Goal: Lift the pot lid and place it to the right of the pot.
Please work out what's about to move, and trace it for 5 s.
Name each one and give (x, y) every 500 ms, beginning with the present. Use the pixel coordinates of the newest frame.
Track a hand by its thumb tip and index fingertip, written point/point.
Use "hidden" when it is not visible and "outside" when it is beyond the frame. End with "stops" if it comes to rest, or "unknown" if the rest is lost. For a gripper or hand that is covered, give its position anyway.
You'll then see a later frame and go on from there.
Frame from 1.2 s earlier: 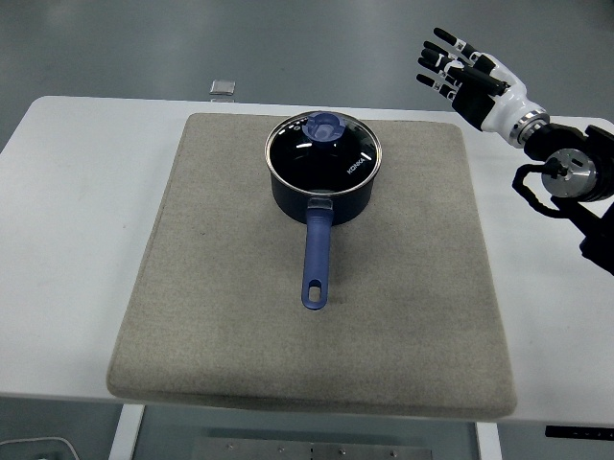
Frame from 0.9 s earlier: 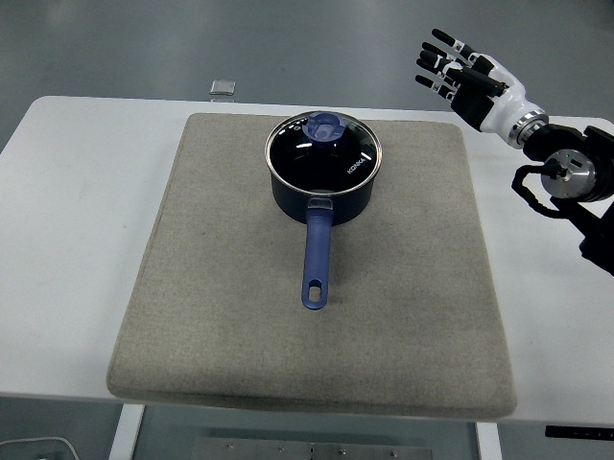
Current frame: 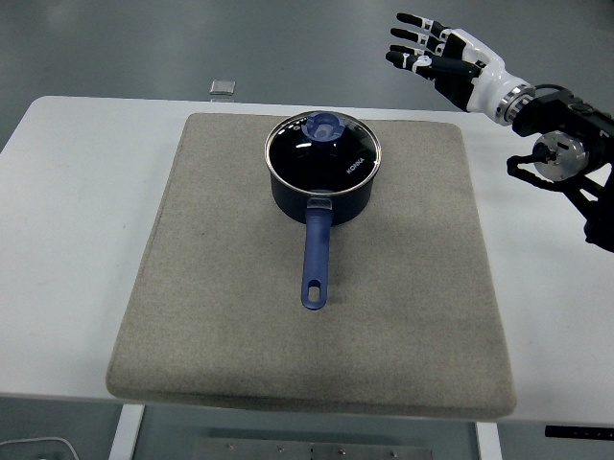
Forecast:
glass pot lid with blue knob: (323, 152) (323, 152) (324, 152) (324, 152) (324, 152) (324, 152) (324, 153) (324, 153) (324, 153) (323, 143) (339, 127)
white and black five-fingered robot hand: (387, 57)/(397, 16) (352, 71)/(354, 18) (332, 102)/(315, 43) (333, 131)/(297, 80) (339, 149)/(294, 105) (339, 149)/(296, 111) (343, 148)/(303, 116) (343, 148)/(305, 121) (342, 148)/(304, 121) (342, 138)/(304, 111) (361, 121)/(325, 91)

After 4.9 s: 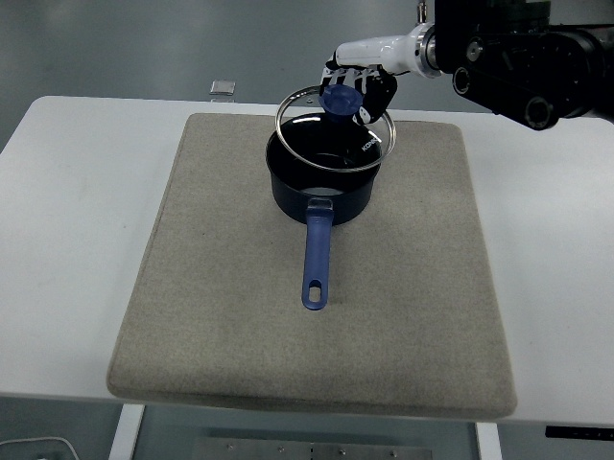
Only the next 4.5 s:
glass pot lid with blue knob: (336, 127) (356, 123) (402, 120) (432, 137) (433, 163) (430, 176) stops
white and black five-fingered robot hand: (358, 122)/(321, 92) (375, 119)/(343, 87) (421, 116)/(392, 85) (449, 134)/(425, 102) (449, 161)/(426, 130) (445, 173)/(422, 136) (408, 146)/(389, 93) (352, 100)/(353, 53) (372, 72)/(376, 40) (402, 83)/(390, 54)

